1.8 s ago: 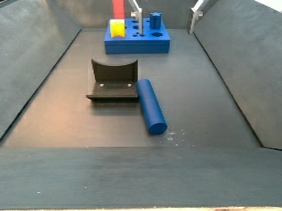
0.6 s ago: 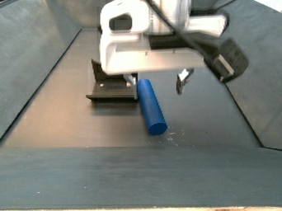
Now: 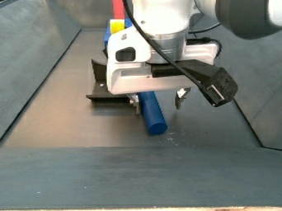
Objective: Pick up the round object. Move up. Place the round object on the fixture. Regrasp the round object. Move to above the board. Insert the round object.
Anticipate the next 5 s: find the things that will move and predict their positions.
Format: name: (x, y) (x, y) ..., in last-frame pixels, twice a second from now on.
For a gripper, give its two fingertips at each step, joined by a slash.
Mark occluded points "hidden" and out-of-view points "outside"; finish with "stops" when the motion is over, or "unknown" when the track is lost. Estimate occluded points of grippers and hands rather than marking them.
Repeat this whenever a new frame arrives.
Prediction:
blue cylinder peg: (151, 107) (151, 107) (159, 106) (162, 104) (164, 101) (166, 91) (168, 74) (170, 57) (172, 28) (145, 9) (131, 8)
gripper: (141, 110)/(174, 107) (142, 110)/(174, 106) (149, 110)/(169, 108) (153, 108)/(167, 106) (155, 106)/(169, 105) (156, 96)/(171, 95) (157, 82)/(173, 80) (158, 60)/(176, 58) (156, 35)/(175, 34) (133, 14)/(150, 15) (121, 9)/(136, 10)

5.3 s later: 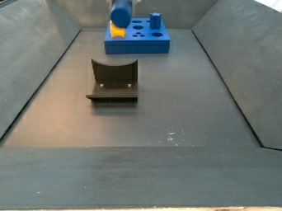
blue cylinder peg: (122, 7) (111, 18) (112, 16) (113, 29) (114, 55) (114, 65) stops
gripper: (113, 14)/(129, 15) (104, 20)/(121, 22) (104, 19)/(121, 20) (106, 35)/(122, 35) (107, 62)/(121, 61) (107, 69)/(120, 69) (96, 62)/(128, 62) (92, 40)/(127, 40) (88, 11)/(125, 9) outside outside

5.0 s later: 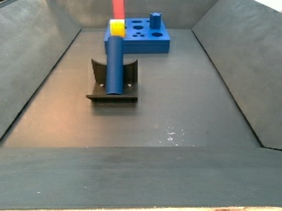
blue cylinder peg: (115, 65) (115, 65) (115, 65) (115, 65) (115, 65) (115, 65) (115, 65) (115, 65) (111, 59) (102, 37) (94, 15)
gripper: outside outside outside outside outside (92, 2)/outside (97, 32)/(130, 29) (99, 52)/(131, 49) (103, 45)/(118, 44) (93, 19)/(110, 18) outside

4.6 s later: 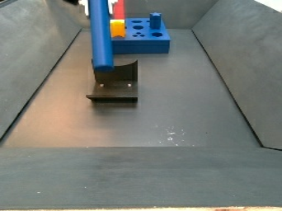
blue cylinder peg: (100, 33) (92, 11) hidden hidden hidden hidden hidden hidden (145, 0) (140, 2) (140, 2)
gripper: (92, 15)/(109, 14) outside outside outside outside outside outside outside outside outside outside

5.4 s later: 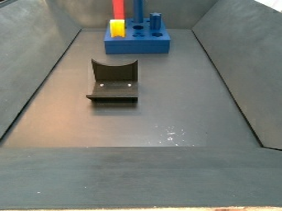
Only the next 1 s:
blue cylinder peg: (138, 4) (137, 8) (138, 11)

